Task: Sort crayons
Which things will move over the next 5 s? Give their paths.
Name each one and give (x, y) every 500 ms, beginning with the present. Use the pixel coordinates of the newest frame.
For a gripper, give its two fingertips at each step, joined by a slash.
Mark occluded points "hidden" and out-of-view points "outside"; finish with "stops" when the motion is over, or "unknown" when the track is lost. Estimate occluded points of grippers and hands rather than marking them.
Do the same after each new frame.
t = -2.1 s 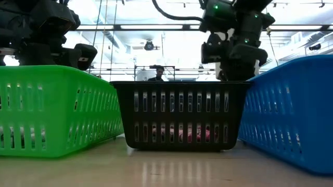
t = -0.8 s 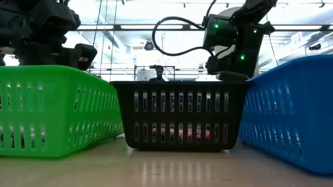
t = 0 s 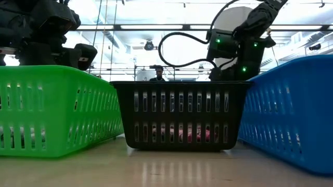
robot's right gripper: (232, 122)/(234, 121) (234, 121)/(236, 119) (233, 117)/(235, 115) (235, 123)/(238, 121) (237, 126)/(238, 125) (229, 116)/(229, 116) (219, 102)/(220, 102) (215, 91)/(215, 92) (226, 63)/(227, 66) (270, 47)/(270, 52) (294, 92)/(295, 96)

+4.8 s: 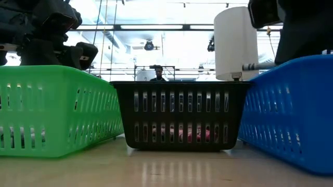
robot's left gripper: (82, 82)/(71, 82) (82, 82)/(72, 82) (82, 82)/(72, 82) (82, 82)/(72, 82) (85, 82)/(75, 83) (90, 81)/(82, 81) stops
robot's right gripper: (278, 65)/(279, 70) (294, 94)/(295, 101) (275, 71)/(277, 82) (209, 77)/(212, 82) (182, 92)/(186, 94) (185, 109)/(188, 108) (193, 114)/(197, 112) (196, 116)/(203, 114) (198, 121)/(206, 120) (199, 121)/(201, 121) (199, 120)/(200, 120)

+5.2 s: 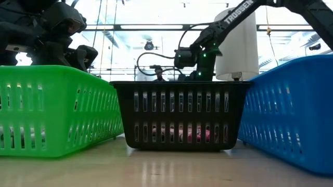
robot's right gripper: (197, 114)/(198, 114) (192, 94)/(194, 94) (211, 70)/(212, 71) (267, 57)/(268, 58) outside outside outside (297, 81)/(303, 80) (253, 88)/(256, 87) (240, 109)/(243, 109) (231, 118)/(233, 117)

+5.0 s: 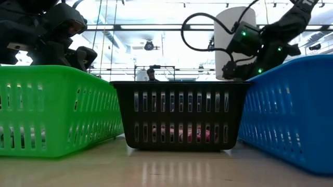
gray crayon: hidden hidden hidden hidden hidden (242, 68) (273, 56) (289, 55) hidden hidden hidden
robot's right gripper: (231, 118)/(233, 117) (229, 127)/(230, 126) (231, 123)/(231, 123) (230, 121)/(230, 122) (212, 91)/(213, 92) (236, 66)/(237, 69) (257, 53)/(257, 57) (279, 55)/(279, 60) (291, 105)/(292, 108) (292, 108)/(294, 115) (245, 76)/(247, 81)

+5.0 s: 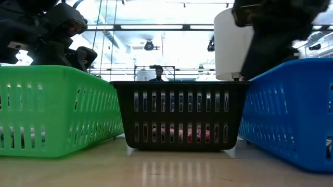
gray crayon: hidden hidden hidden hidden hidden hidden hidden (188, 77) (226, 70) (267, 63) (291, 59)
robot's left gripper: (89, 83)/(82, 83) (89, 83)/(82, 83) (89, 83)/(82, 83) (89, 83)/(82, 83) (89, 84)/(81, 83) (87, 86)/(80, 85) (87, 86)/(80, 85) (88, 85)/(80, 84) (96, 73)/(88, 73) (105, 60)/(97, 61) (111, 61)/(105, 61)
robot's right gripper: (245, 76)/(247, 81) (216, 89)/(217, 90) (209, 106)/(207, 105) (211, 123)/(207, 120) (210, 131)/(207, 129) (204, 126)/(203, 126) (195, 106)/(195, 106) (186, 76)/(186, 77) (206, 68)/(205, 70) (255, 65)/(255, 68) (281, 75)/(283, 78)

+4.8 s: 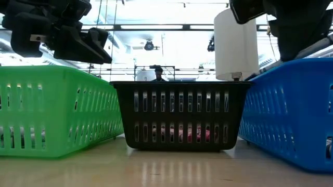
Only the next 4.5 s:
robot's left gripper: (110, 60)/(103, 61) (111, 61)/(105, 62) (110, 56)/(103, 56) (117, 40)/(112, 40) (116, 39)/(114, 38) (105, 45)/(105, 44) (96, 40)/(96, 38) (93, 50)/(93, 47) (92, 42)/(92, 39) (92, 42)/(92, 39)
robot's right gripper: (285, 62)/(286, 65) (280, 90)/(284, 94) (254, 73)/(260, 80) (213, 47)/(215, 50) (212, 46)/(214, 48) (225, 41)/(227, 43) (241, 31)/(242, 34) (252, 37)/(253, 40) (254, 47)/(255, 51) (253, 48)/(254, 51)

